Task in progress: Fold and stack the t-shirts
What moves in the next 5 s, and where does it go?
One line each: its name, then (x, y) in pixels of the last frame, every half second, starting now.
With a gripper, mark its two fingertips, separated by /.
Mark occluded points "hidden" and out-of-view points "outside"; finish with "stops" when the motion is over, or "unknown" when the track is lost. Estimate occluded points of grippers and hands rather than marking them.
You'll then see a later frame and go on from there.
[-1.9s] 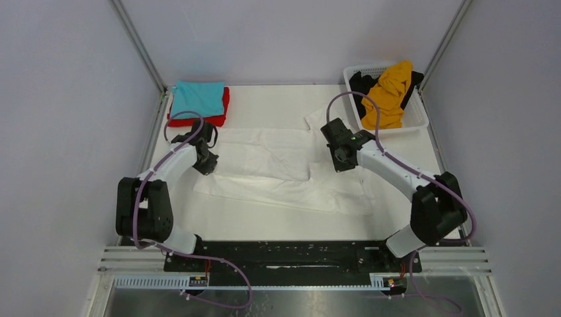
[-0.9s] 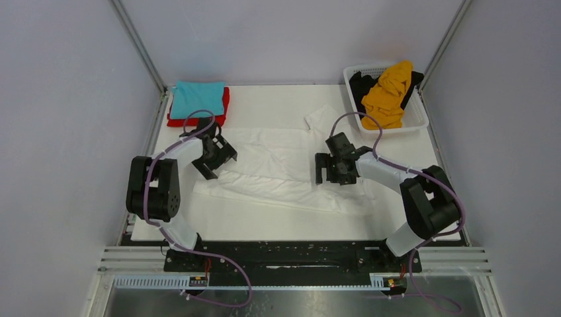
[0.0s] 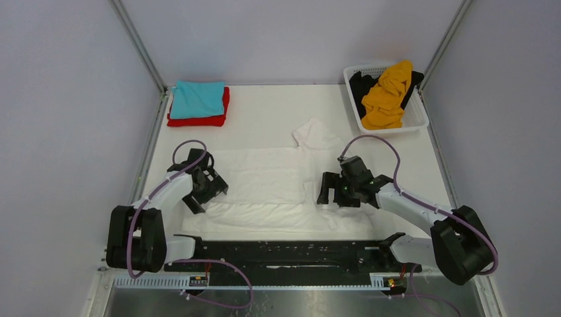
left gripper: (197, 214)/(228, 190) (186, 171)/(215, 145) (183, 156)/(206, 134) (186, 154)/(203, 137) (191, 154)/(200, 143) (193, 155)/(197, 151) (193, 153)/(196, 151) (193, 151)/(196, 149) (194, 150)/(196, 148) (193, 145)/(196, 143) (196, 145)/(198, 144)
right gripper: (319, 204)/(352, 207) (316, 163)/(347, 166) (312, 132)/(343, 137) (306, 123)/(336, 128) (303, 121)/(332, 126) (300, 114)/(327, 120) (297, 118)/(320, 122) (303, 127)/(321, 130) (311, 133)/(320, 134) (314, 126)/(318, 126) (316, 121)/(319, 121)

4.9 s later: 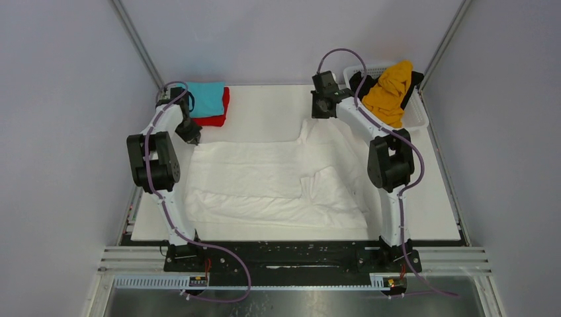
white t-shirt: (283, 180) (280, 184) (277, 188) (274, 195) (274, 199) (274, 201) (275, 201) (278, 194) (281, 184) (285, 178) (288, 175)
left gripper: (195, 144)/(198, 143) (196, 152)/(199, 151) (194, 160)/(197, 158) (188, 166)/(192, 164) (186, 170)/(191, 166) (177, 174)/(196, 152) (187, 184)/(214, 158) (206, 196)/(234, 175) (222, 206)/(252, 187) (248, 212)/(280, 198) (259, 209)/(291, 200)
right gripper: (316, 118)/(319, 118) (317, 139)/(321, 139) (322, 162)/(325, 162) (329, 188)/(332, 189) (327, 209)/(336, 212) (321, 209)/(344, 215) (318, 210)/(349, 215) (316, 194)/(346, 199) (305, 155)/(331, 163) (287, 125)/(309, 135) (281, 111)/(304, 121)

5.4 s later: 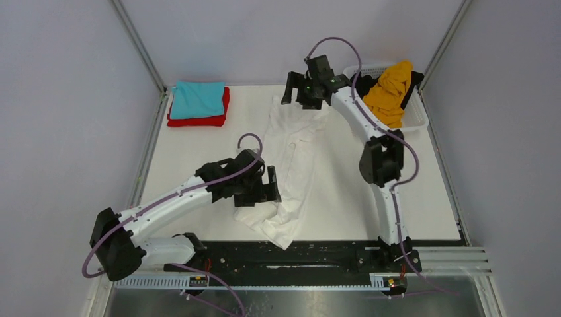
white t-shirt: (287, 173) (287, 172) (287, 168) (288, 159) (288, 159) (288, 159) (288, 161) (288, 166) (289, 163) (289, 149) (289, 144)
left gripper: (248, 207)/(280, 201) (228, 208)/(259, 198) (230, 218)/(260, 209) (238, 219)/(265, 212) (245, 224)/(260, 221) (248, 227)/(260, 224) (252, 231)/(259, 230) (256, 238)/(259, 237) (262, 219)/(266, 218) (272, 171)/(276, 169) (270, 146)/(274, 145)
right gripper: (282, 103)/(311, 109) (288, 151)/(318, 150) (289, 158)/(317, 157) (296, 148)/(321, 150) (301, 165)/(331, 164) (297, 216)/(324, 214) (302, 231)/(315, 230) (308, 237)/(312, 236) (309, 220)/(313, 221) (308, 181)/(312, 183) (312, 153)/(315, 154)

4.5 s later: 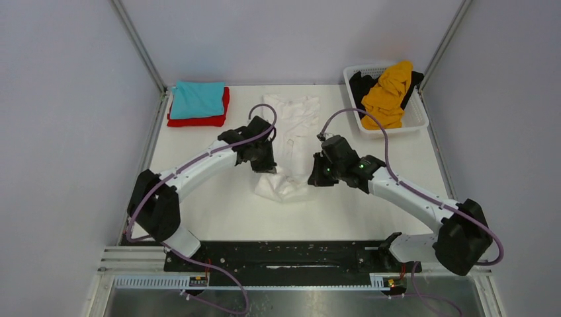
white t-shirt: (289, 149) (289, 144) (288, 141) (288, 141) (288, 141) (288, 141) (288, 141) (291, 149) (297, 170) (293, 176) (298, 171)
left gripper: (273, 173)/(276, 171) (270, 148)/(274, 146) (268, 138)/(273, 136) (260, 140)/(277, 136) (240, 152)/(272, 147) (244, 165)/(267, 161) (253, 174)/(265, 172) (260, 183)/(264, 181) (260, 185)/(263, 183) (261, 166)/(263, 163) (269, 154)/(272, 152)
right gripper: (308, 183)/(312, 185) (311, 155)/(315, 156) (311, 144)/(316, 145) (309, 146)/(322, 148) (309, 165)/(333, 169) (311, 177)/(328, 180) (312, 182)/(321, 185) (313, 188)/(316, 190) (313, 192)/(315, 194) (316, 175)/(318, 177) (324, 166)/(326, 168)

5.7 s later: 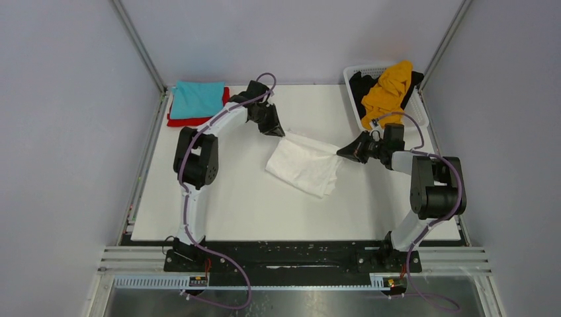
white t-shirt: (306, 163) (310, 162) (311, 162) (311, 162) (311, 163) (310, 174) (310, 189) stops
left gripper: (281, 137)/(285, 135) (276, 137)/(297, 134) (273, 163)/(303, 160) (273, 206)/(303, 206) (280, 172)/(310, 170) (279, 174)/(309, 171) (275, 183)/(305, 182) (277, 173)/(307, 171) (276, 166)/(305, 162) (262, 159)/(292, 155) (269, 178)/(297, 177)
right gripper: (337, 152)/(338, 155) (344, 146)/(363, 161) (338, 150)/(364, 168) (321, 162)/(350, 175) (315, 145)/(341, 159) (309, 148)/(335, 161) (308, 161)/(336, 170) (313, 160)/(340, 170) (319, 158)/(345, 169) (336, 154)/(364, 166) (343, 167)/(369, 179)

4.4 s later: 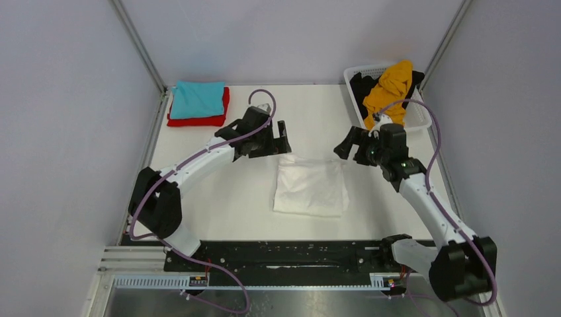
white t-shirt: (310, 187) (310, 187) (310, 185) (281, 152) (244, 115) (221, 94) (207, 82) (202, 83) (196, 89) (190, 95) (190, 95)
left gripper: (261, 157)/(291, 152) (268, 176)/(297, 174) (284, 180)/(300, 180) (276, 149)/(282, 151) (241, 108)/(246, 111) (213, 81)/(218, 85) (200, 68)/(204, 73) (195, 69)/(200, 74) (187, 75)/(202, 82) (180, 80)/(204, 88) (203, 96)/(228, 100)
right gripper: (335, 152)/(363, 165) (342, 165)/(368, 178) (346, 171)/(370, 183) (350, 170)/(373, 182) (352, 171)/(374, 183) stops

